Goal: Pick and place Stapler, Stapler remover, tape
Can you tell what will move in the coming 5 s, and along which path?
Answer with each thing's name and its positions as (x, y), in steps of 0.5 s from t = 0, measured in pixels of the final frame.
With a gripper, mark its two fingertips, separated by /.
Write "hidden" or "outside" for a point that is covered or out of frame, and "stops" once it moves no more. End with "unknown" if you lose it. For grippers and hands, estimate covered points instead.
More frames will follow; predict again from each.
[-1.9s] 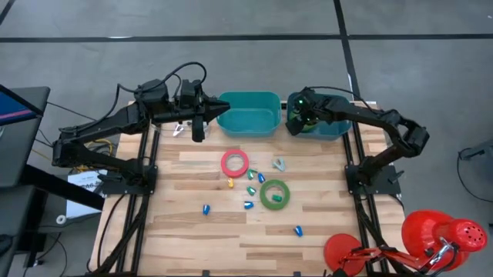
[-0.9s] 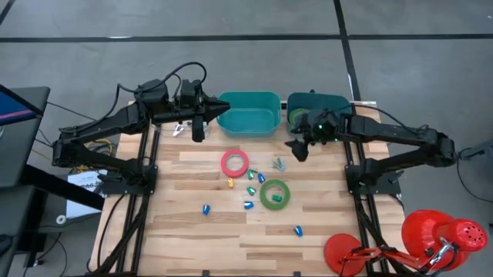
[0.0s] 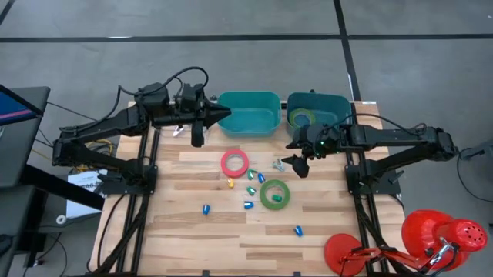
robot's left gripper: (231, 111)/(231, 113) (232, 126)/(232, 128) (232, 135)/(232, 137) stops
robot's right gripper: (282, 161)/(285, 149) (282, 175)/(284, 162) (275, 191)/(277, 177) (274, 195)/(276, 182) (274, 192)/(276, 180) (273, 189)/(274, 176) (273, 189)/(274, 177) (273, 188)/(274, 176) (275, 190)/(275, 179) (275, 188)/(275, 183) (271, 186)/(272, 182)

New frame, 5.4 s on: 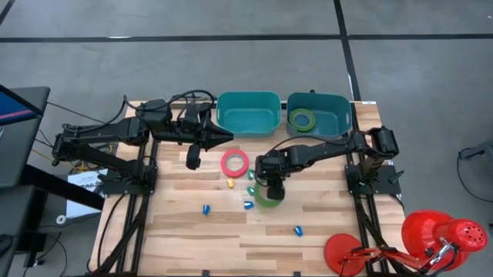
green tape roll: (269, 192) (277, 177) (284, 145) (304, 124) (318, 110) (324, 110) (325, 111) (325, 112) (326, 112) (329, 114) (331, 116)
robot's right gripper: (268, 183)/(268, 179) (275, 174)/(276, 170) (287, 136)/(289, 131) (313, 111)/(316, 108) (325, 102)/(329, 100) (332, 103)/(336, 101) (332, 105)/(336, 103) (332, 105)/(336, 103) (332, 105)/(337, 102) (329, 107)/(340, 101) (325, 110)/(337, 104)

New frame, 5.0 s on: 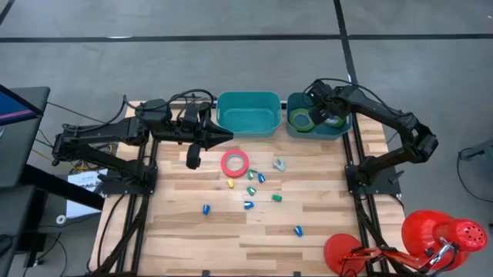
robot's left gripper: (233, 135)/(233, 137) (233, 135)/(233, 137) (233, 135)/(233, 137) (233, 136)/(233, 138) (233, 133)/(233, 138) (231, 130)/(234, 140) (235, 144)/(241, 154) (225, 152)/(234, 160) (216, 158)/(225, 165) (215, 155)/(226, 159) (218, 154)/(229, 157)
robot's right gripper: (325, 110)/(337, 104) (322, 113)/(333, 107) (305, 121)/(313, 114) (290, 143)/(295, 135) (285, 154)/(288, 146) stops

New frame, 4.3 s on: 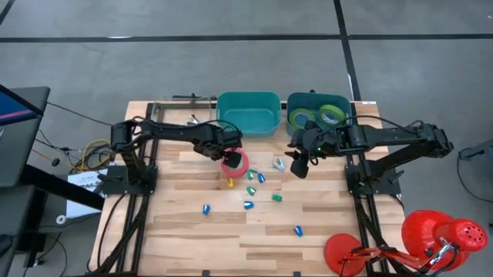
red tape roll: (235, 163) (235, 163) (235, 163) (235, 163) (232, 165) (228, 165) (230, 166) (230, 167) (236, 156) (246, 141) (248, 135)
robot's left gripper: (215, 156)/(226, 161) (218, 154)/(229, 158) (219, 153)/(229, 157) (220, 154)/(231, 159) (212, 161)/(223, 165) (214, 163)/(224, 167) (217, 163)/(222, 165) (217, 163)/(221, 164) (225, 152)/(229, 154) (238, 134)/(241, 136) (243, 128)/(245, 130)
robot's right gripper: (285, 153)/(287, 147) (284, 153)/(287, 147) (284, 153)/(287, 147) (284, 153)/(287, 147) (284, 154)/(287, 148) (284, 154)/(287, 148) (284, 154)/(287, 148) (284, 154)/(287, 148) (284, 153)/(286, 147) (274, 149)/(276, 143) (265, 147)/(266, 138)

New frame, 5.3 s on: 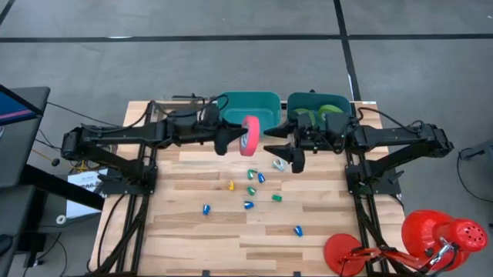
robot's left gripper: (246, 128)/(247, 130) (247, 127)/(248, 129) (247, 127)/(248, 129) (247, 127)/(248, 129) (247, 127)/(248, 129) (247, 127)/(248, 129) (247, 127)/(248, 129) (247, 127)/(248, 129) (247, 128)/(249, 132) (246, 128)/(248, 136) (235, 119)/(235, 129)
robot's right gripper: (265, 148)/(264, 134) (260, 151)/(259, 138) (252, 154)/(250, 140) (253, 154)/(250, 140) (246, 155)/(243, 141) (246, 158)/(243, 145) (251, 152)/(249, 144) (249, 151)/(248, 147) stops

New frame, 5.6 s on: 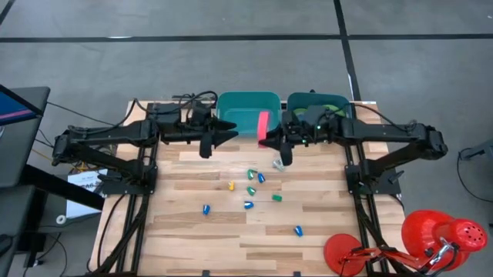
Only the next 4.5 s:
red tape roll: (263, 129) (280, 120) (294, 115) (300, 114) (304, 116) (305, 118) (300, 119) stops
robot's right gripper: (260, 142)/(260, 138) (274, 130)/(275, 127) (286, 123)/(288, 120) (298, 118)/(301, 115) (297, 120)/(300, 117) (296, 121)/(299, 118) (293, 126)/(303, 119) (293, 129)/(302, 121) (289, 146)/(297, 136) (283, 162)/(291, 152)

